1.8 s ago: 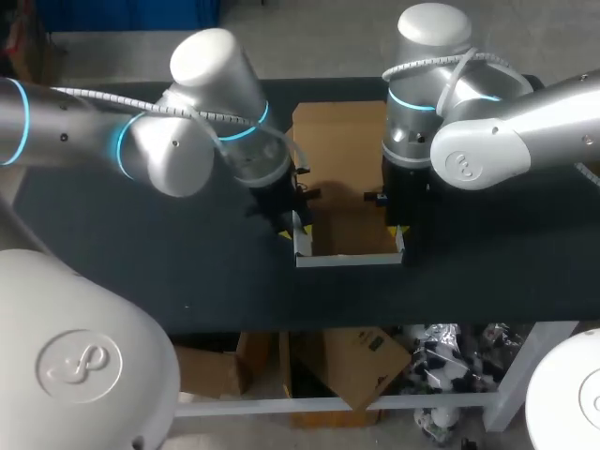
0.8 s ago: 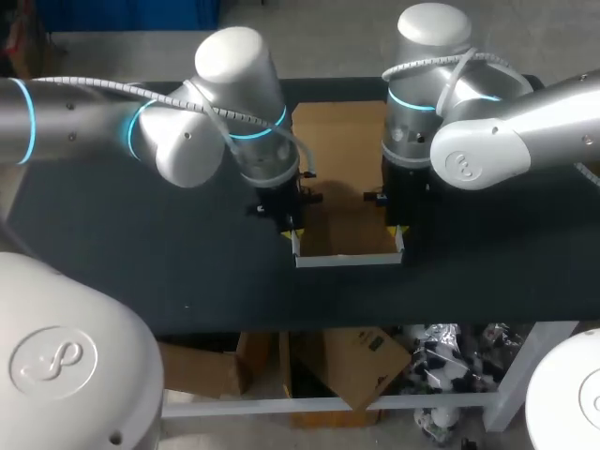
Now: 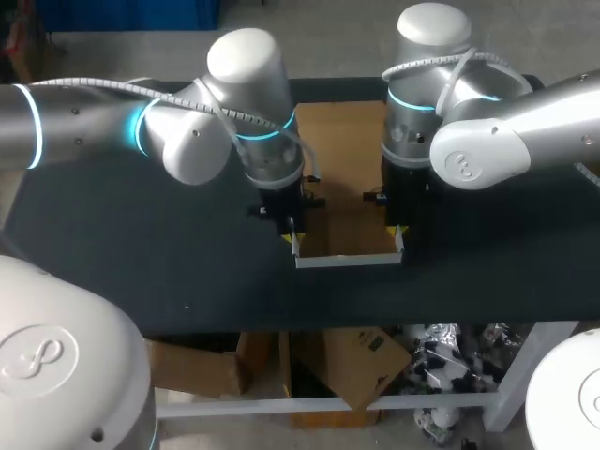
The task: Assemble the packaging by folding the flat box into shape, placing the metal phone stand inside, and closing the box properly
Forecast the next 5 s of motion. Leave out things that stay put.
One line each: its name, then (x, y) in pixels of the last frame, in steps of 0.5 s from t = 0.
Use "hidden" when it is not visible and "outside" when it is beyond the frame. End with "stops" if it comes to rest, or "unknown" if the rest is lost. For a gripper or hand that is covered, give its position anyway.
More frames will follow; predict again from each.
cardboard mailer box: (343, 187) (343, 187) (347, 189) (339, 189) (332, 188) (325, 187) (320, 186) stops
robot's left gripper: (293, 234) (293, 234) (295, 234) (290, 234) (284, 234) (274, 234) (270, 233) stops
robot's right gripper: (400, 230) (400, 229) (394, 222) (405, 217) (425, 221) (434, 222) (442, 233) (461, 240) (462, 243) (460, 247) (458, 247)

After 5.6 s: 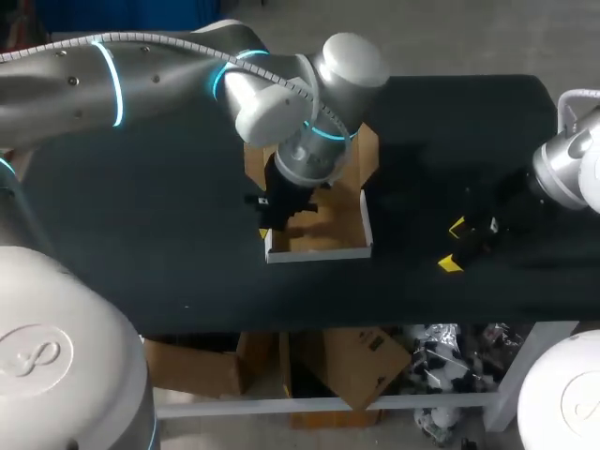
robot's left gripper: (266, 229) (266, 229) (269, 230) (268, 229) (250, 234) (215, 238) (187, 233) (178, 222) (178, 218) (173, 218) (170, 218)
robot's right gripper: (455, 245) (453, 244) (452, 244) (453, 242) (461, 236) (484, 229) (510, 217) (525, 201) (529, 195) stops

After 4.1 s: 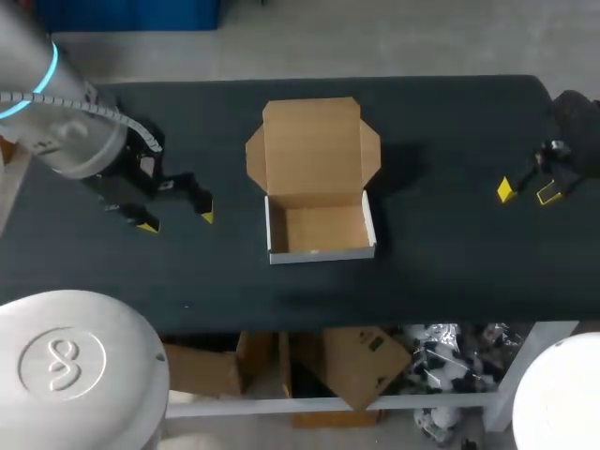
robot's left gripper: (178, 217) (173, 218) (170, 218) (162, 219) (154, 217) (143, 207) (138, 187) (139, 183) (139, 183) (135, 177) (130, 164)

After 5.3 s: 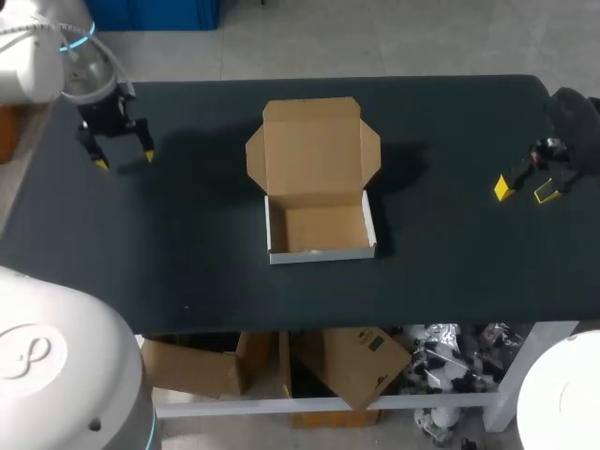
robot's left gripper: (125, 157) (119, 146) (113, 138) (108, 133) (105, 128) (106, 123) (105, 118) (105, 113) (104, 110) stops

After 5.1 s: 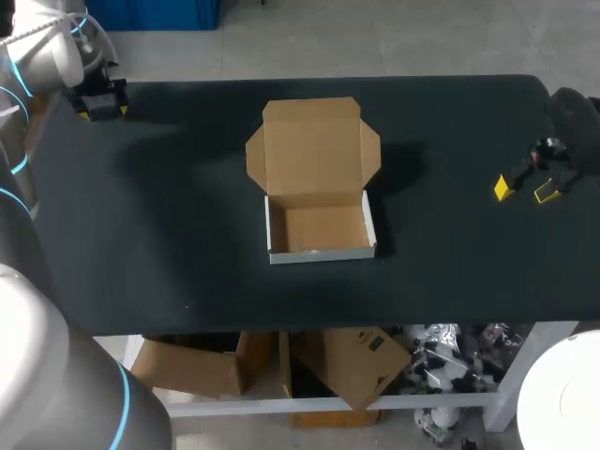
robot's left gripper: (103, 108) (102, 108) (100, 108) (99, 109) (99, 108) (100, 106) (99, 105) (98, 105) (94, 105) (92, 98) (98, 99)

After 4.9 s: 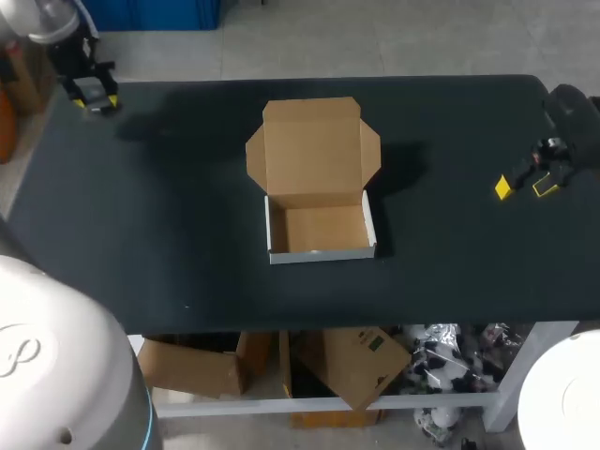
metal phone stand: (95, 99) (102, 105) (106, 112) (109, 121) (118, 128) (133, 135) (145, 140) (154, 145) (175, 156) (206, 172) (242, 186)
robot's left gripper: (97, 99) (105, 104) (110, 114) (108, 116) (126, 124) (140, 131) (145, 135) (151, 138) (177, 150) (204, 167) (242, 181)
robot's right gripper: (526, 189) (516, 201) (512, 215) (512, 213) (501, 221) (489, 227) (479, 226) (473, 224) stops

